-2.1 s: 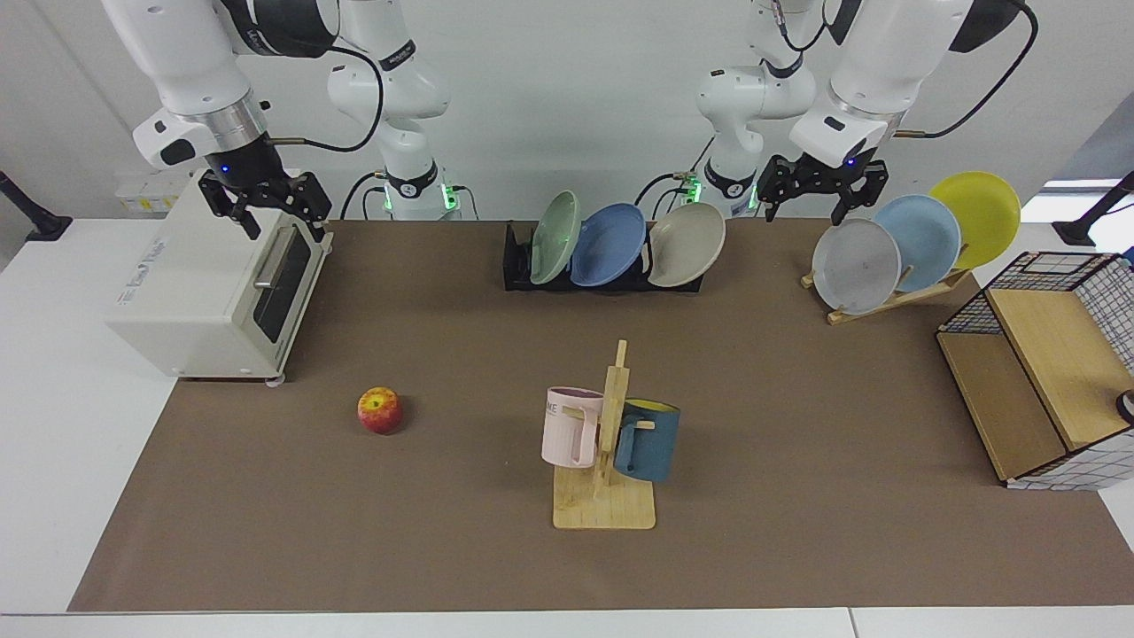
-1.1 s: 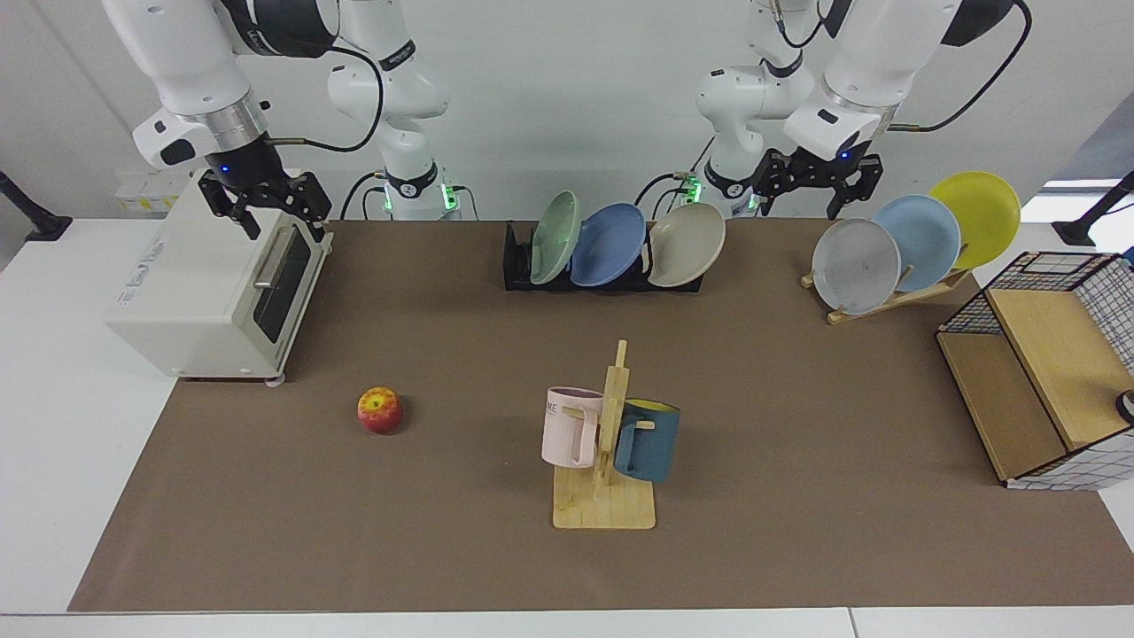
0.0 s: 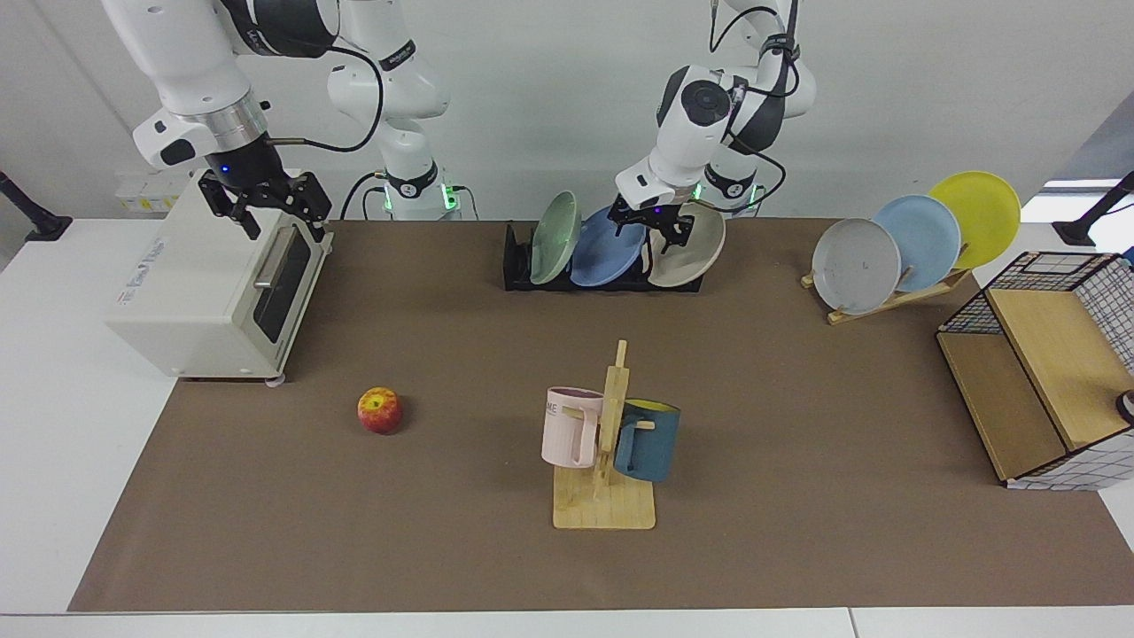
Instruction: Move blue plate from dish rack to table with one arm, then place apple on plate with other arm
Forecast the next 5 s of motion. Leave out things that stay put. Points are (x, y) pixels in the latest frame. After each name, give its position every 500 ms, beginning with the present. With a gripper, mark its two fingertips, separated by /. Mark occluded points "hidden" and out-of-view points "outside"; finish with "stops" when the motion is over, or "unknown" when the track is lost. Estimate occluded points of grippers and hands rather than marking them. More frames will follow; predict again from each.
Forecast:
blue plate: (608, 245) (604, 245) (610, 247) (640, 265) (653, 306) (641, 339) (619, 353) (597, 357) stops
left gripper: (253, 237)/(319, 239) (253, 237)/(319, 239) (253, 237)/(319, 239) (253, 237)/(319, 239) (253, 237)/(319, 239) (253, 237)/(319, 239) (253, 237)/(319, 239) (250, 237)/(315, 239) (252, 249)/(317, 252) (269, 297)/(335, 298) (286, 367)/(352, 366)
right gripper: (617, 234)/(664, 250) (620, 237)/(643, 245) (628, 238)/(645, 243) (658, 252)/(673, 254) (675, 295)/(685, 301) (663, 329)/(670, 337) (647, 341)/(652, 350) (638, 339)/(649, 351) (659, 321)/(693, 338) (707, 282)/(766, 296) (745, 248)/(810, 260)

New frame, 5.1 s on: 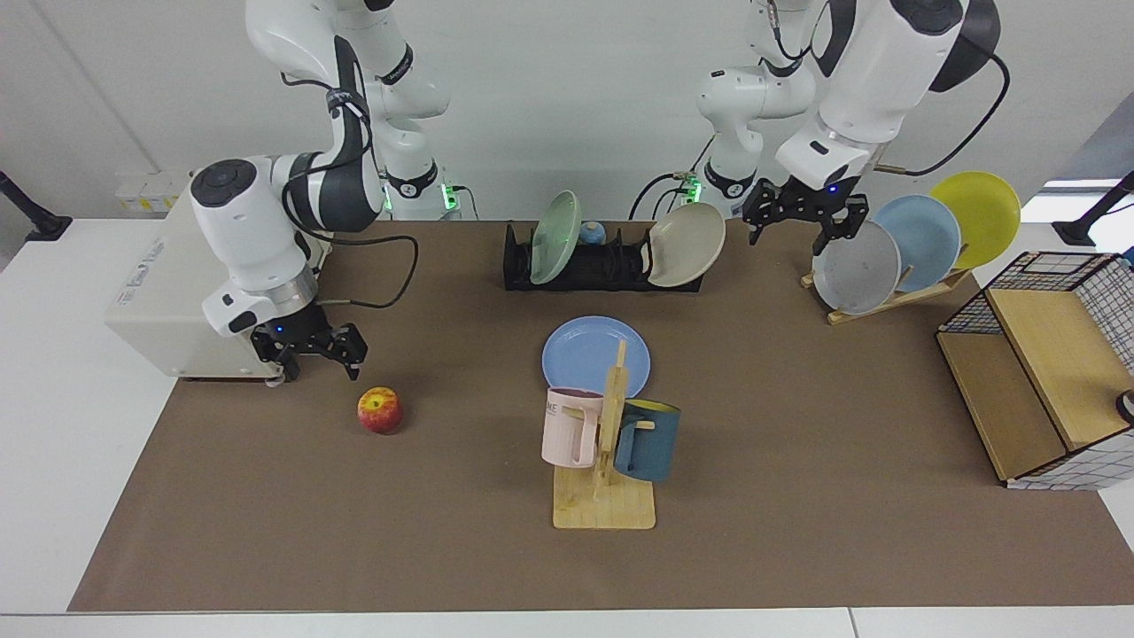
red apple: (377, 409) (377, 409) (377, 409) (377, 409) (377, 413) (402, 408) (456, 393) (553, 367) (616, 351) (608, 353) (602, 353)
left gripper: (289, 379)/(354, 378) (337, 418)/(394, 413) (350, 420)/(405, 413) (353, 420)/(406, 413) (356, 418)/(402, 413) (380, 411)/(427, 408) (433, 394)/(481, 395) (531, 370)/(575, 371) (595, 354)/(636, 354) (585, 355)/(631, 355) (560, 361)/(612, 364)
right gripper: (751, 243)/(817, 253) (780, 218)/(851, 227) (786, 213)/(857, 220) (790, 204)/(861, 208) stops

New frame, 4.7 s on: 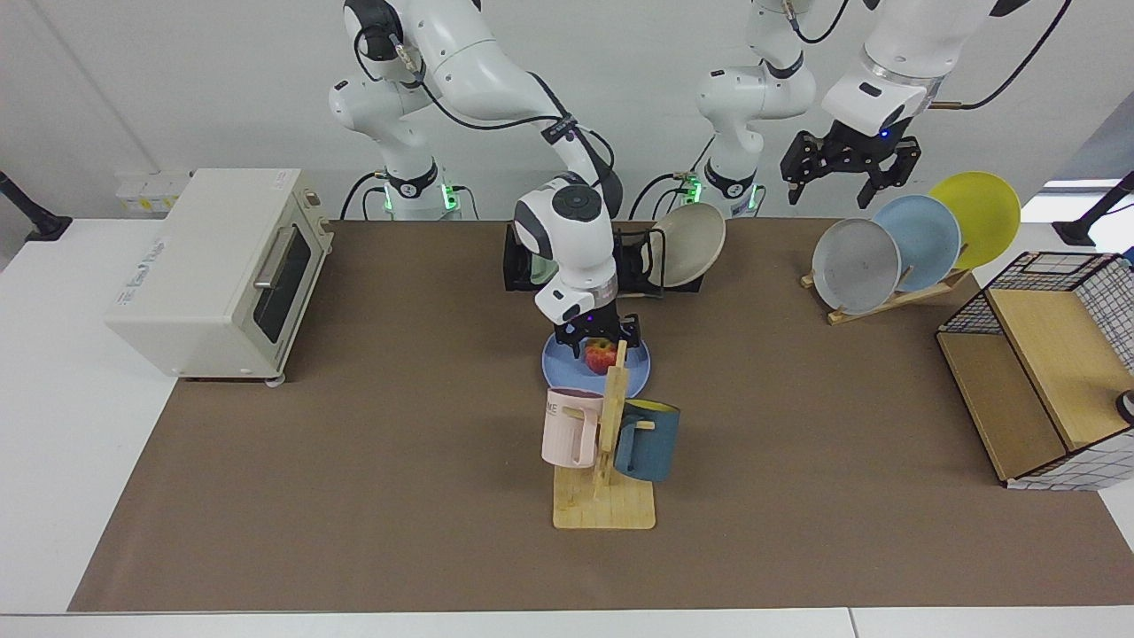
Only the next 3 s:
left gripper: (578, 356)/(627, 356) (544, 366)/(598, 371) (442, 346)/(500, 354) (342, 303)/(404, 308) (296, 277)/(362, 281) (278, 274)/(343, 278) (268, 279)/(336, 278)

